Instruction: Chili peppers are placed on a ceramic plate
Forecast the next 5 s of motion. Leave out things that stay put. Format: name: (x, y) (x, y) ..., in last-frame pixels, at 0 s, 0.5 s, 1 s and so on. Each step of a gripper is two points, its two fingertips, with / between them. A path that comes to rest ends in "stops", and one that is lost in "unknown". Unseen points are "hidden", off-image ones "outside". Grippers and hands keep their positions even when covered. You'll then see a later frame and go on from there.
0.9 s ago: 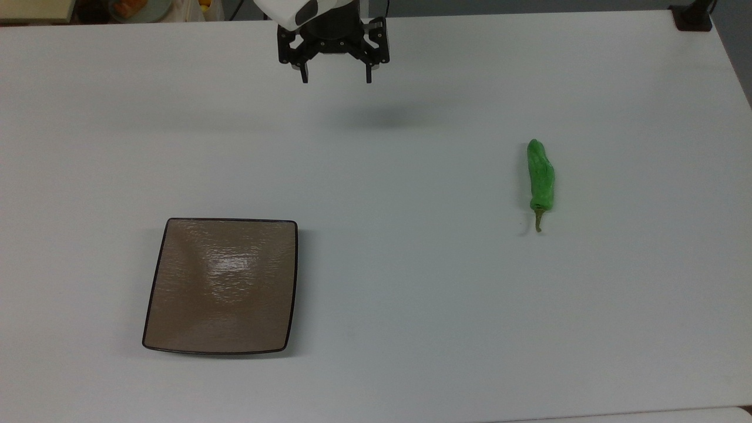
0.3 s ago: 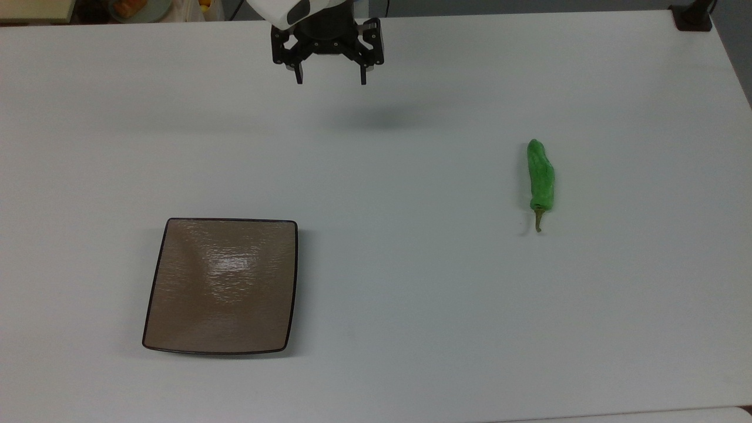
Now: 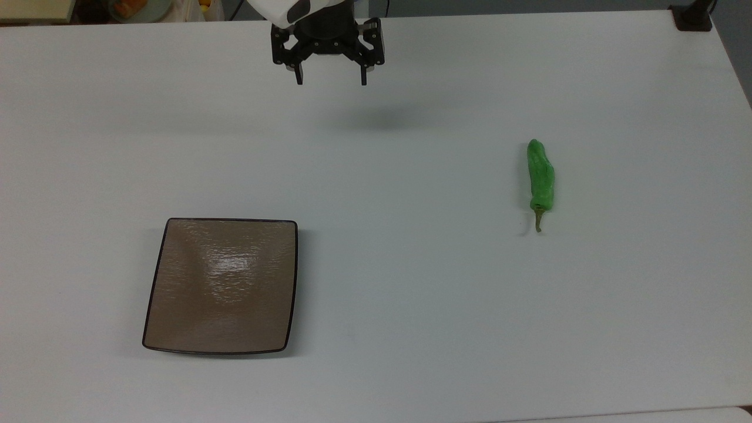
green chili pepper: (541, 179) (541, 179) (541, 179) (541, 179) (541, 179) (541, 179) (546, 180) (548, 182) (527, 180) (451, 180) (352, 184)
gripper: (303, 81)/(361, 82) (336, 87)/(394, 83) (400, 111)/(458, 108) (467, 135)/(525, 132) (509, 165)/(565, 163) (534, 171)/(587, 167) (534, 182)/(576, 179) (542, 186)/(562, 185) (517, 183)/(538, 181) (441, 184)/(461, 181) (336, 186)/(358, 183)

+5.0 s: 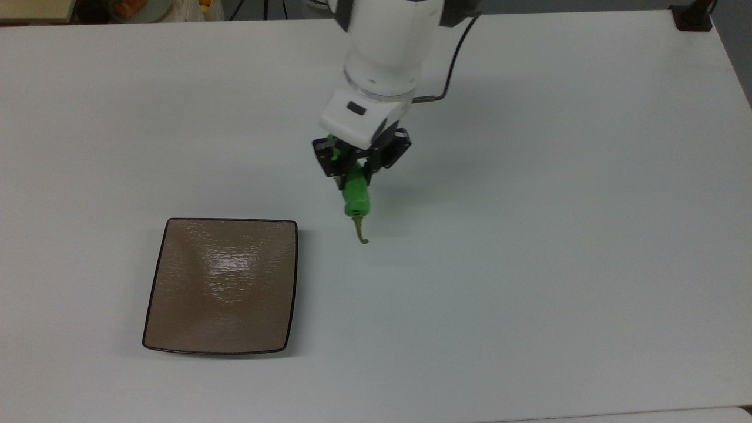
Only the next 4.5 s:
green chili pepper: (355, 183) (275, 203) (246, 242) (241, 269) (243, 278) stops
gripper: (339, 186)/(361, 183) (261, 199)/(285, 198) (232, 249)/(257, 249) (219, 260)/(266, 262) (214, 252)/(275, 254) (225, 170)/(285, 167) (248, 116)/(307, 121) (281, 63)/(341, 64) (294, 57)/(354, 57) (284, 60)/(343, 60)

